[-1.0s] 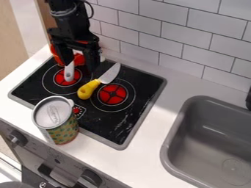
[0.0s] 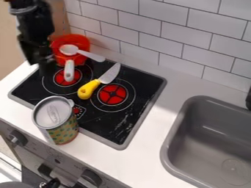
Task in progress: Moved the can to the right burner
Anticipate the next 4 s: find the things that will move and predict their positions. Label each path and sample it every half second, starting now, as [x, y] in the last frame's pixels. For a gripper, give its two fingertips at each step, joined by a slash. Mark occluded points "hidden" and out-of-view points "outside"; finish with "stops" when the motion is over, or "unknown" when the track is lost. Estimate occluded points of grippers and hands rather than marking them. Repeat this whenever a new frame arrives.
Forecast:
patterned tin can: [56, 120] [56, 120] [56, 120] [57, 120] [65, 122] [79, 121] [95, 115] [110, 101] [117, 93]
black robot gripper: [32, 64]/[46, 75] [20, 86]/[21, 104] [22, 100]/[16, 124] [34, 110]/[30, 136] [47, 117]/[45, 142] [63, 119]/[62, 144] [77, 116]/[83, 139] [87, 105]/[101, 123] [91, 98]/[111, 114]

